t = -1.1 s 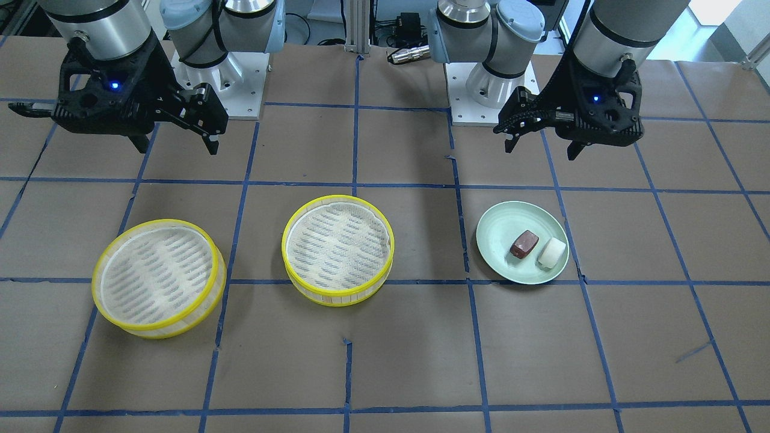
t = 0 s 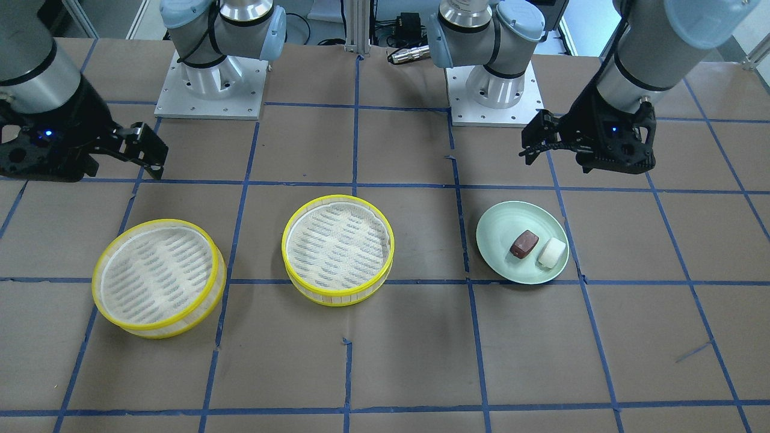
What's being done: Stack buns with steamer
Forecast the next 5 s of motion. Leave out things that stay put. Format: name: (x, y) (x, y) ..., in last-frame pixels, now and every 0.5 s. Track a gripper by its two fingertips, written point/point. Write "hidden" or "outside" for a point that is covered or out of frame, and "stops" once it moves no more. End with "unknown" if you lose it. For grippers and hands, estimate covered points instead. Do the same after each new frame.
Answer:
yellow-rimmed steamer tray: (159, 278) (159, 278) (159, 278) (157, 277) (148, 268) (143, 255) (146, 234) (187, 232) (243, 236) (299, 240) (322, 236)
white bun: (551, 253) (551, 253) (551, 253) (551, 253) (553, 256) (506, 257) (391, 257) hidden hidden hidden hidden
robot's left gripper: (581, 170)/(529, 163) (590, 232)/(545, 222) (589, 254)/(547, 246) (571, 253)/(542, 248) (558, 253)/(555, 252) (529, 245)/(526, 244) (400, 249)/(398, 249) (353, 245)/(328, 247) (408, 257)/(360, 255) (542, 256)/(494, 252) (566, 242)/(522, 237)
robot's right gripper: (159, 176)/(100, 173) (117, 240)/(67, 241) (118, 277)/(79, 279) (115, 281)/(99, 282) (98, 278)/(94, 278) (74, 246)/(69, 246) (79, 228)/(74, 229) (112, 230)/(107, 231) (167, 234)/(162, 234) (244, 237)/(239, 237) (274, 234)/(270, 234)

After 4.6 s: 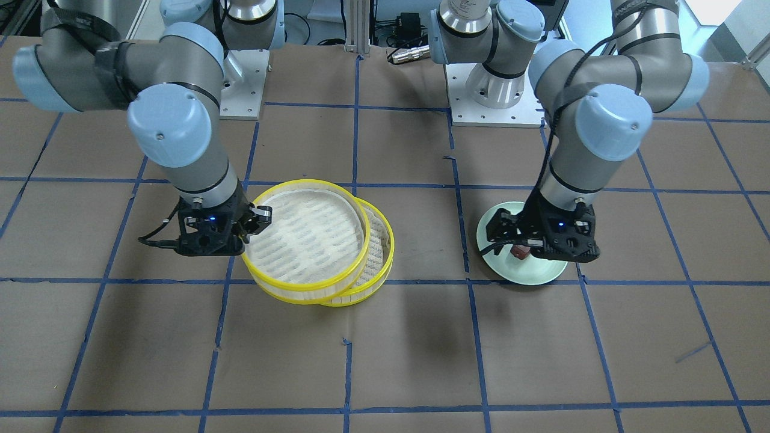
yellow-rimmed steamer tray: (307, 241) (324, 236) (337, 233) stops
brown bun: (523, 244) (523, 244) (521, 243) (513, 241) (504, 238) (419, 241) (334, 243) (319, 241) (304, 239) stops
robot's left gripper: (554, 253)/(506, 249) (563, 242)/(520, 237) (545, 239)/(509, 235) (527, 241)/(519, 240) (507, 229)/(502, 228) (435, 213)/(430, 212) (351, 223)/(342, 222) (360, 226)/(317, 219) (465, 235)/(412, 226) (553, 173)/(497, 168) (553, 150)/(498, 145)
robot's right gripper: (251, 237)/(247, 237) (276, 234)/(271, 234) (279, 234)/(275, 234) (280, 236)/(276, 237) (282, 236)/(275, 236) (278, 221)/(235, 224) (237, 162)/(176, 161) (232, 150)/(170, 148) stops

